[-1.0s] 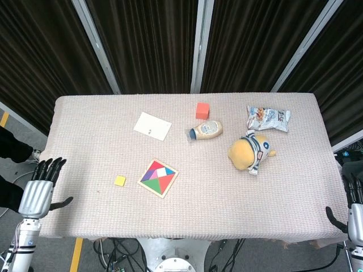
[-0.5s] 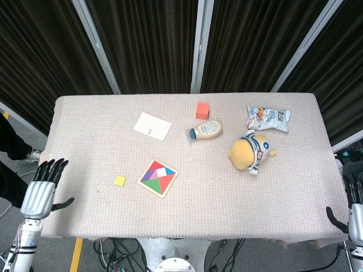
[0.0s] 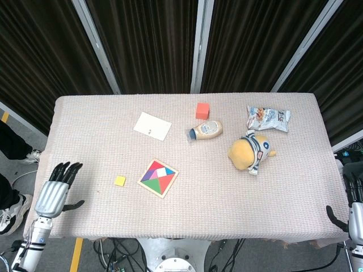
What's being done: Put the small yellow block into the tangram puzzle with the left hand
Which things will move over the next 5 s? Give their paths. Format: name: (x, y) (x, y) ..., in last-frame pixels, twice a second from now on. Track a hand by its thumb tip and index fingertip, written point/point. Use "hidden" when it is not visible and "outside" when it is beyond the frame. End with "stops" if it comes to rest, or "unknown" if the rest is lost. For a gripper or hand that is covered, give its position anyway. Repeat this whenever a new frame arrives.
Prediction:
small yellow block: (120, 181) (120, 181) (120, 181) (120, 181) (120, 181) (120, 181) (121, 181) (124, 178) (137, 172) (154, 173) (159, 169)
left robot hand: (84, 201)/(82, 164) (99, 197)/(102, 162) (108, 194)/(114, 161) (114, 191)/(120, 167) (116, 187)/(121, 170) (118, 186)/(123, 173) (120, 186)/(123, 175) (123, 183)/(127, 172) (136, 178)/(138, 167) (152, 179)/(155, 168) (158, 175)/(159, 164)
right robot hand: (327, 206)/(344, 175) (327, 204)/(344, 173) (328, 203)/(344, 171) (328, 202)/(345, 170) (328, 201)/(345, 170) (328, 201)/(345, 169) (329, 201)/(345, 169) (328, 201)/(344, 169) (324, 202)/(339, 171) (319, 203)/(333, 171) (322, 203)/(335, 172)

